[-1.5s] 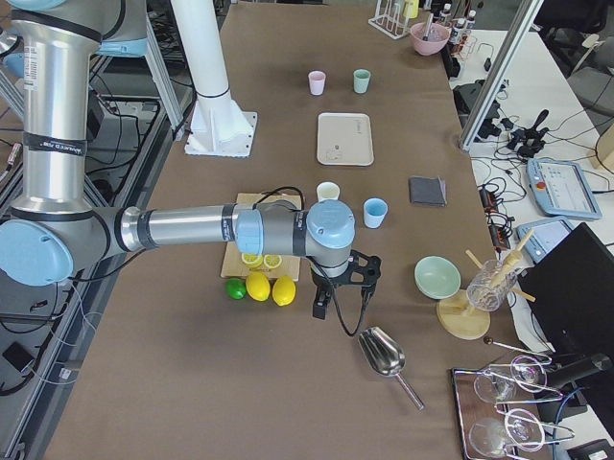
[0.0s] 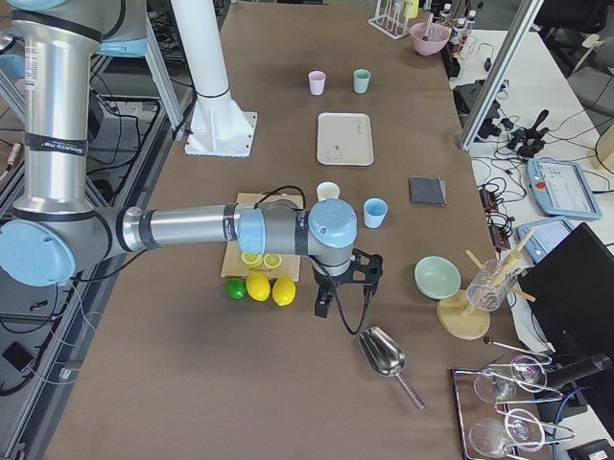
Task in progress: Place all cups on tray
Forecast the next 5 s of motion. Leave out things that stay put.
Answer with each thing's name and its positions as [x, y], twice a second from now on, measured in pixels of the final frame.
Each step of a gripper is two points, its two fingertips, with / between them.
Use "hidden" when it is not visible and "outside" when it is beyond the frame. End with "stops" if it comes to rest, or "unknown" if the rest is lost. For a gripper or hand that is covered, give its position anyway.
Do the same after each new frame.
robot's left gripper: outside outside outside outside [358, 10]/[355, 16] [350, 33]/[349, 40] [329, 59]/[328, 68] [322, 66]/[321, 74] [320, 69]/[318, 77] [316, 75]/[316, 80] [317, 74]/[317, 74]
robot's right gripper: [334, 277]/[325, 310] [334, 277]/[325, 310] [335, 276]/[326, 309] [341, 270]/[334, 303] [351, 257]/[345, 289] [353, 252]/[346, 284] [353, 250]/[347, 282] stops

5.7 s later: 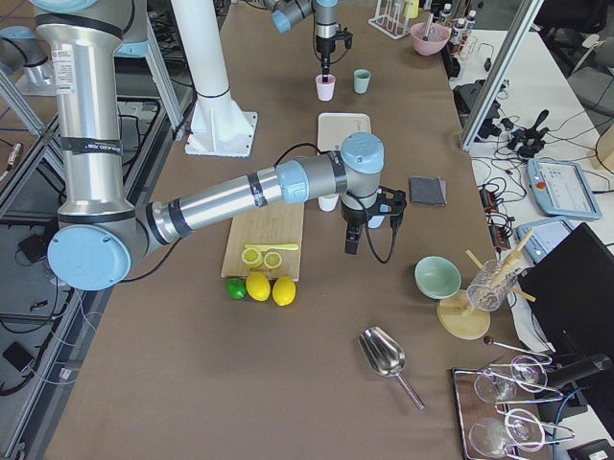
pink cup: [325, 87] [329, 105] [331, 112] [332, 114] [333, 115] [333, 115] [333, 115] [333, 115] [333, 115] hidden hidden
cream cup: [328, 196] [328, 196] [328, 196] [328, 196] [328, 196] [328, 196] [328, 196] [328, 196] [329, 192] [336, 171] [343, 150]
robot's left gripper: [324, 82]/[324, 82] [328, 102]/[328, 102] [331, 109]/[331, 109] [332, 109]/[332, 110] [333, 100]/[333, 109] [338, 91]/[338, 102] [344, 83]/[342, 94] [351, 71]/[347, 82] [358, 61]/[354, 71] [367, 47]/[362, 58] [372, 41]/[366, 52]
robot's right gripper: [357, 222]/[352, 251] [357, 201]/[351, 228] [352, 192]/[346, 217] [350, 190]/[344, 215] [348, 183]/[340, 205] [338, 180]/[331, 200] [334, 188]/[328, 207] [328, 194]/[323, 209] [326, 195]/[325, 197] [334, 173]/[334, 174] [342, 151]/[342, 152]

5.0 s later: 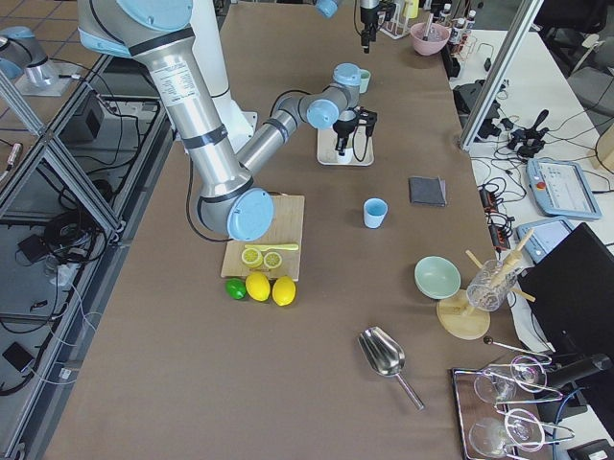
robot's left gripper: [372, 41]/[366, 52] [377, 37]/[371, 49] [379, 39]/[373, 50] [380, 42]/[374, 53] [375, 47]/[369, 57] [366, 60]/[361, 69] [365, 67]/[361, 75] [363, 74]/[363, 74] [369, 78]/[369, 78] [355, 102]/[355, 102] [353, 108]/[353, 109]
robot's right gripper: [342, 151]/[342, 152] [337, 148]/[337, 149] [334, 148]/[334, 149] [332, 148]/[332, 149] [339, 137]/[334, 147] [351, 129]/[343, 145] [357, 127]/[348, 144] [362, 130]/[354, 148] [365, 145]/[359, 164] [368, 156]/[364, 176] [369, 158]/[365, 178]

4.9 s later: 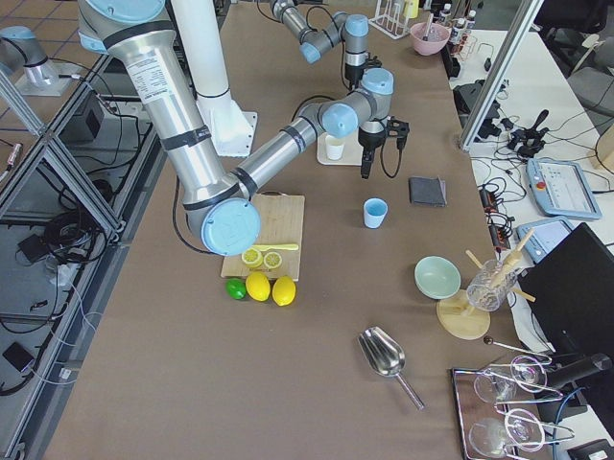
blue cup: [374, 213] [374, 213] [374, 213] [374, 213] [374, 213] [375, 208] [379, 196] [382, 185] [379, 171] [373, 156] [366, 142]
robot's left gripper: [352, 108]/[352, 108] [357, 108]/[357, 108] [359, 107]/[359, 107] [361, 100]/[360, 110] [364, 96]/[363, 106] [367, 93]/[366, 104] [369, 91]/[368, 102] [376, 76]/[376, 85] [382, 49]/[378, 58] [383, 27]/[380, 36] [380, 20]/[378, 29]
robot's right gripper: [369, 157]/[365, 177] [369, 158]/[365, 178] [372, 161]/[368, 181] [377, 174]/[375, 195] [379, 201]/[379, 222] [374, 208]/[374, 229] [372, 211]/[371, 223] [379, 197]/[379, 198] [381, 166]/[381, 166] [370, 150]/[370, 151] [365, 145]/[365, 145]

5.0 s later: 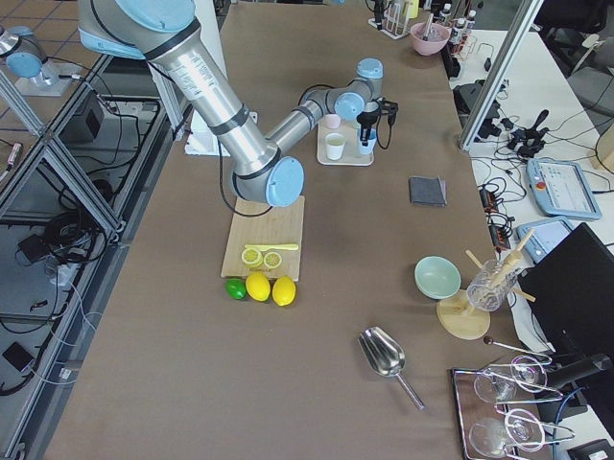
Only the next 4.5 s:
robot's left gripper: [380, 20]/[378, 29] [380, 18]/[378, 28] [380, 17]/[378, 26] [375, 7]/[372, 16] outside/[364, 5] outside/[358, 1] outside stops
robot's right gripper: [365, 145]/[365, 145] [361, 146]/[361, 147] [372, 126]/[368, 140] [380, 141]/[377, 162] [375, 212]/[376, 238] [354, 277]/[354, 310] [349, 295]/[347, 329] [353, 294]/[350, 329] stops

